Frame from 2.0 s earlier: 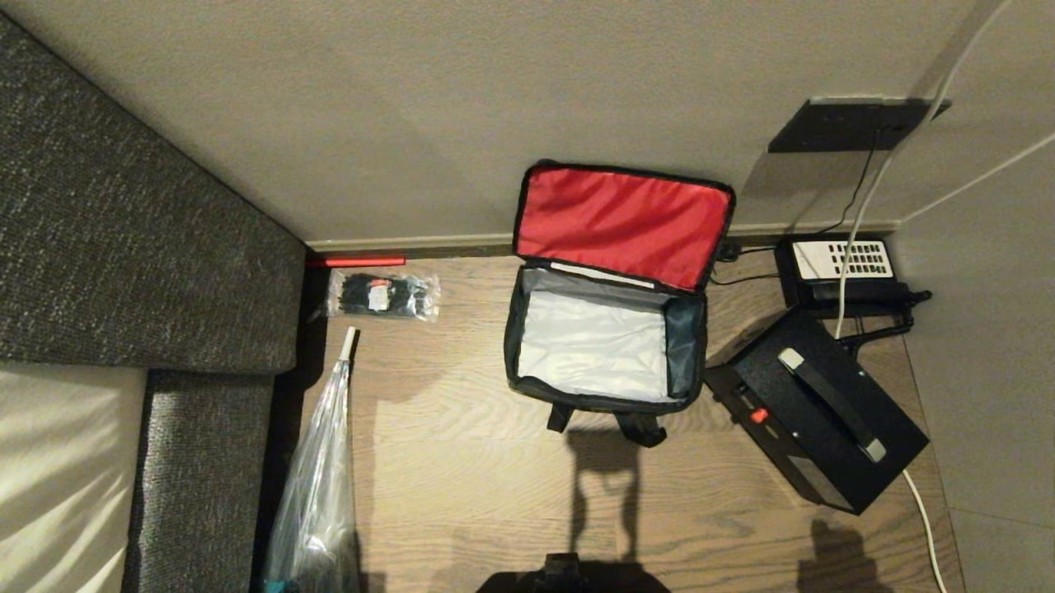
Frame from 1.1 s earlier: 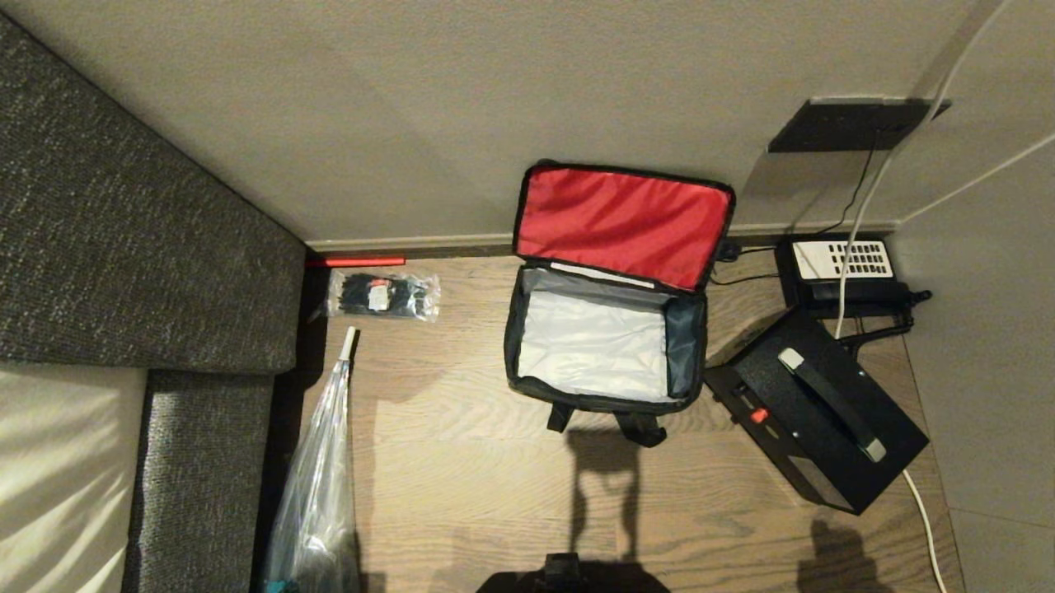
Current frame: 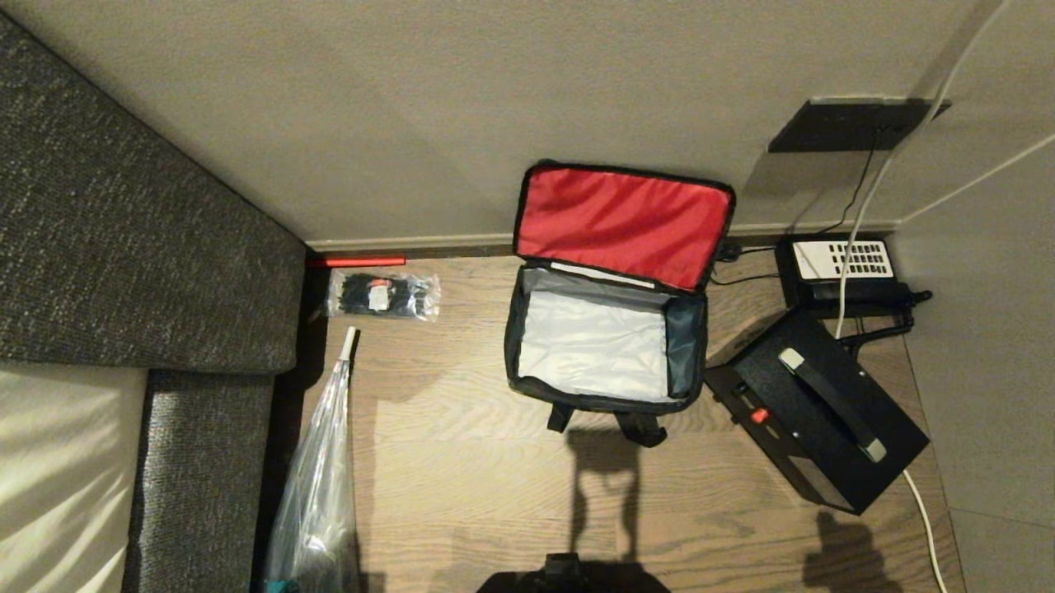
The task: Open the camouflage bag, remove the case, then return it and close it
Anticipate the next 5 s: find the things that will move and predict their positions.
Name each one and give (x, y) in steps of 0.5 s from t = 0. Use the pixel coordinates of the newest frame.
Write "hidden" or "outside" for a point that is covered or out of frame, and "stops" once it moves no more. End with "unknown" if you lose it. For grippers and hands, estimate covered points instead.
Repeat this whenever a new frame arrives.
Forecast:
robot's right gripper: outside outside outside (876, 347) (837, 393) (844, 389) (859, 387) (898, 416) (864, 412) (856, 396) (861, 384)

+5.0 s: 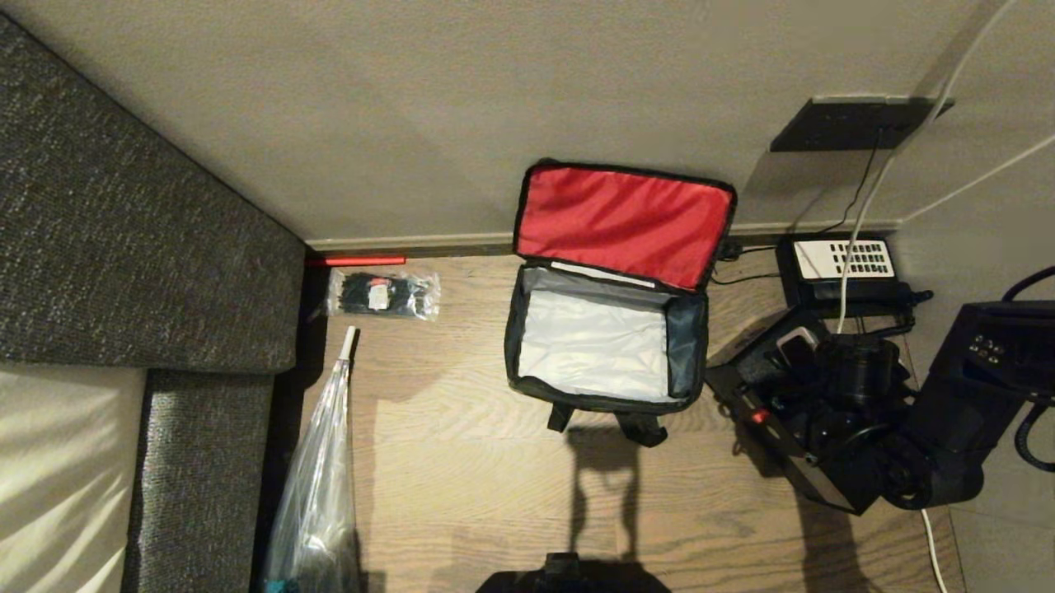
black case with handle: (818, 410) (819, 408) (823, 403) (830, 397) (835, 393) (833, 395) (832, 395) (837, 390) (848, 368) (821, 346) (760, 351)
robot's right gripper: (861, 384) (862, 376) (873, 363) (894, 349) (901, 339) (906, 344) (904, 358) (902, 361) (942, 326) (936, 318) (824, 307)

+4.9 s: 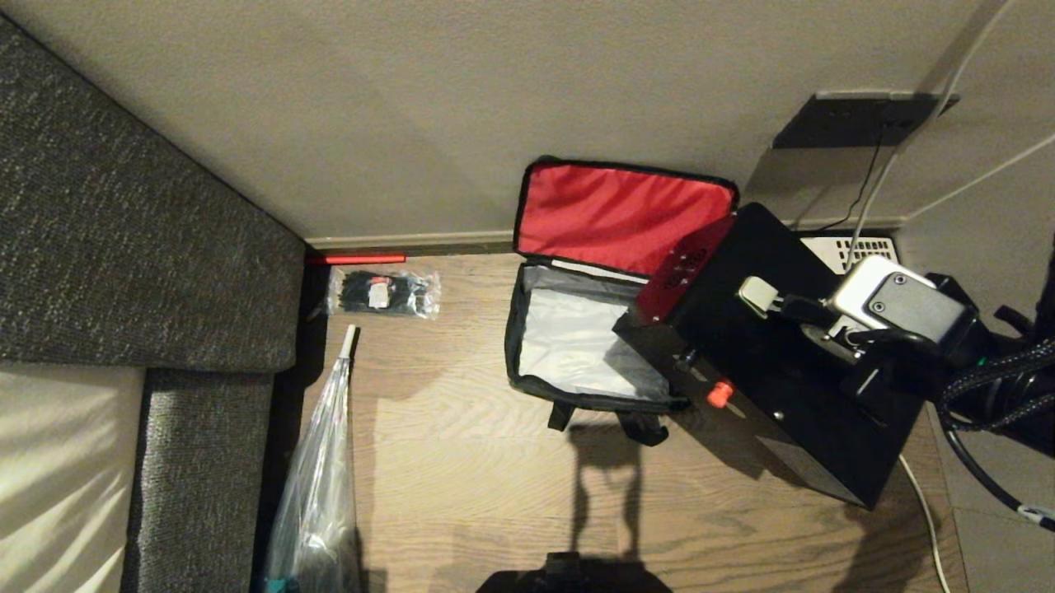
black case with handle: (775, 352) (718, 348) (668, 352) (653, 357) (640, 348) (641, 340) (639, 326) (636, 322) (635, 325) stops
robot's right gripper: (852, 313) (755, 297) (692, 317) (667, 326) (651, 314) (649, 308) (652, 293) (642, 282) (642, 296) stops

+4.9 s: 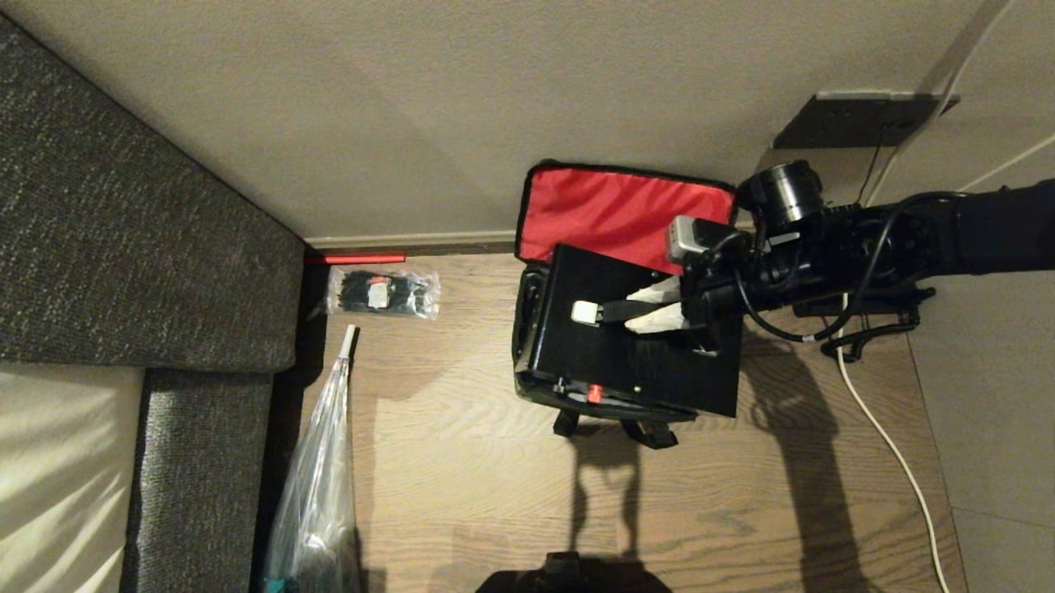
black case with handle: (635, 333) (628, 336) (626, 339) (624, 360) (617, 375) stops
camouflage bag with red lining: (622, 298) (622, 298) (625, 298) (627, 310) (624, 322) stops
robot's right gripper: (647, 302) (641, 306) (636, 309) (628, 337) (617, 354) (618, 366) (657, 371) (767, 392) (829, 380) (797, 330) (763, 298)

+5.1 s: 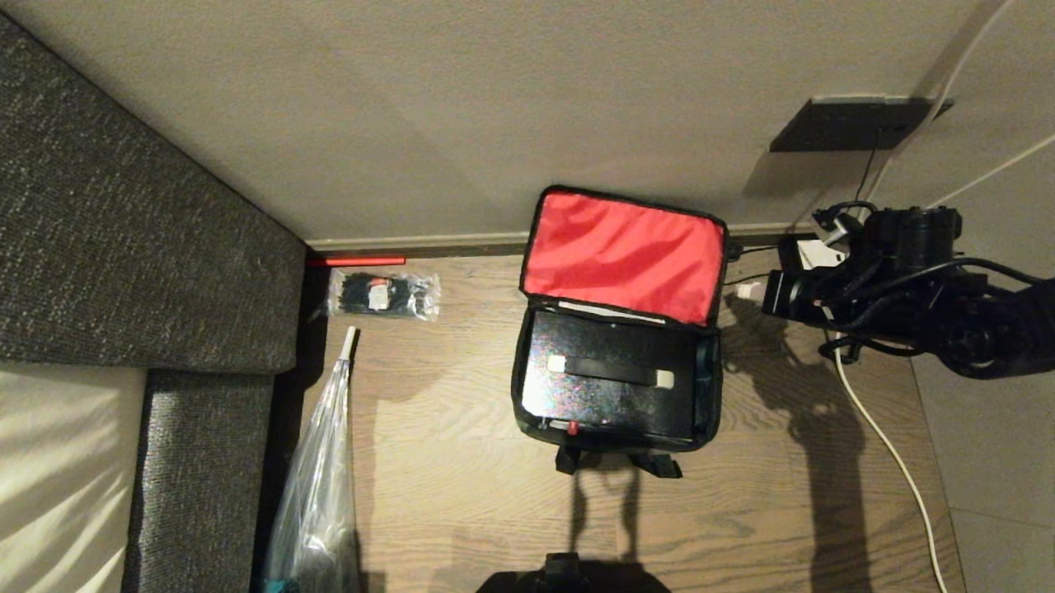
camouflage bag with red lining: (622, 324) (622, 324) (622, 324) (622, 324) (622, 324) (622, 324) (622, 325) (624, 330) (624, 341) (621, 355) (619, 370)
robot's right gripper: (761, 292) (755, 260) (750, 258) (745, 233) (735, 238) (722, 235) (724, 237) (731, 271) (738, 291) (745, 327) (749, 361)

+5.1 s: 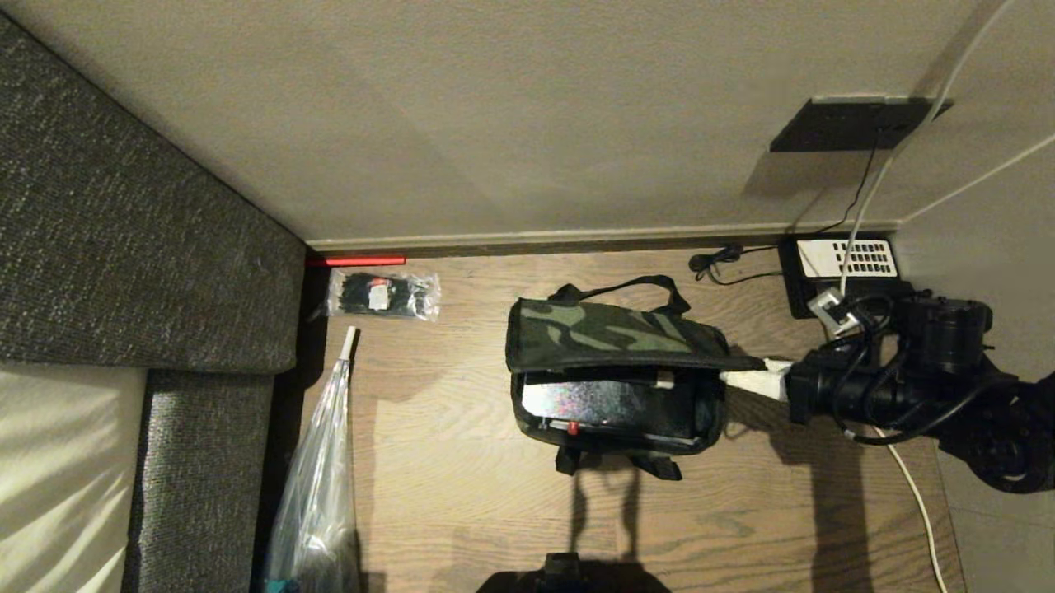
robot's right gripper: (750, 372) (763, 418) (800, 434) (833, 467) (913, 534) outside outside outside stops

